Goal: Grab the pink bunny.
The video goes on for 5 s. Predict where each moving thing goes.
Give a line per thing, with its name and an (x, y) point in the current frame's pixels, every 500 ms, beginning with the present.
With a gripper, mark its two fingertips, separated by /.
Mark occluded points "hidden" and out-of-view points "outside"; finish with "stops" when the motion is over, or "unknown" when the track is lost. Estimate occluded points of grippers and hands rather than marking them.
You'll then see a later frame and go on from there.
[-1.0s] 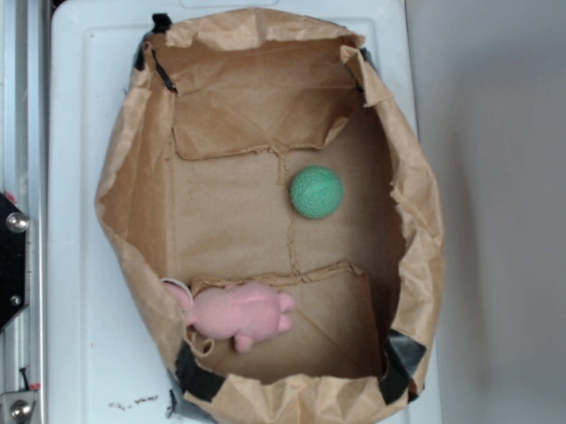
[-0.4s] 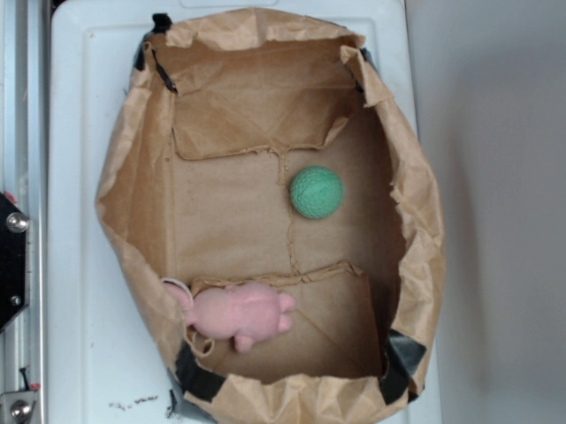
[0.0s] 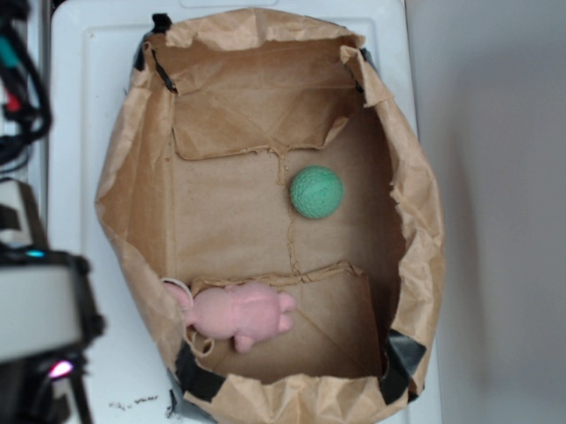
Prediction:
black robot gripper: (42, 252)/(87, 411) (143, 249)/(155, 388) (231, 234)/(222, 363) (264, 218)/(251, 344) (264, 223)/(248, 339) (251, 236)/(236, 344) (239, 246)/(228, 346) (242, 254)/(236, 352) (251, 266)/(241, 352) (250, 274)/(238, 350) (248, 276)/(239, 339)

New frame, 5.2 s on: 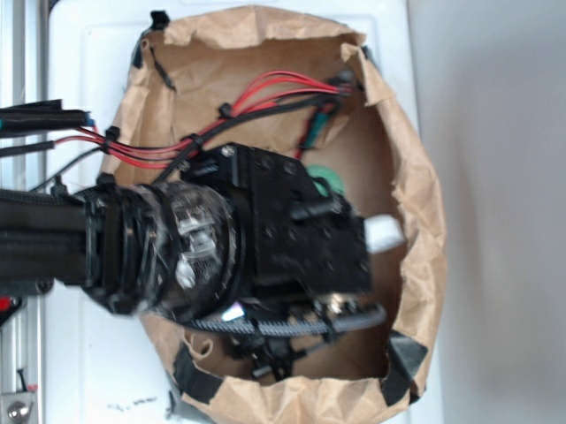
pink plush bunny: hidden hidden (219, 287) (222, 293) (305, 296) (363, 324) (260, 288) (162, 257) (102, 258) (146, 266) (203, 276)
black robot gripper: (248, 276)/(241, 333) (238, 267)/(236, 322) (230, 262)/(233, 316) (231, 267)/(236, 319) (320, 265)/(324, 325) (394, 276)/(397, 362) (292, 241)/(291, 329) (194, 212)/(194, 303) (133, 208)/(124, 307) (173, 219)/(167, 315) (225, 235)/(218, 318)

